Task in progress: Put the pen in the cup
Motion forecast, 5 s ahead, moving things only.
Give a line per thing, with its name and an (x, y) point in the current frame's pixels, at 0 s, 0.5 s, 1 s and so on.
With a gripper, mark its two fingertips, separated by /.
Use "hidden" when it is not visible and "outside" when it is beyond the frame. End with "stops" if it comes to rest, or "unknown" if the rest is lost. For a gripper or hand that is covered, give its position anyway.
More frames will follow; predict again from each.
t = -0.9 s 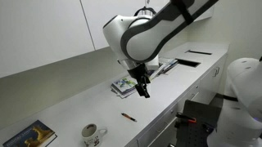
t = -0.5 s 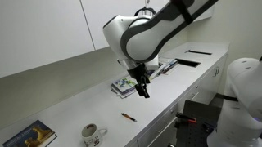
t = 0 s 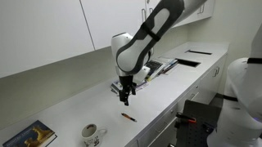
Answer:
orange and black pen: (129, 117) (129, 117) (129, 117) (129, 117) (126, 116) (119, 113) (118, 112) (106, 116) (92, 120) (79, 125) (83, 127)
gripper: (133, 95)/(127, 104) (129, 104)/(122, 114) (129, 109)/(123, 117) (128, 113)/(125, 117) (124, 116)/(123, 118) (115, 111)/(115, 113) (113, 112)/(114, 113) (106, 115)/(106, 116) (85, 113)/(85, 114) (77, 123)/(77, 124) (81, 122)/(81, 126)

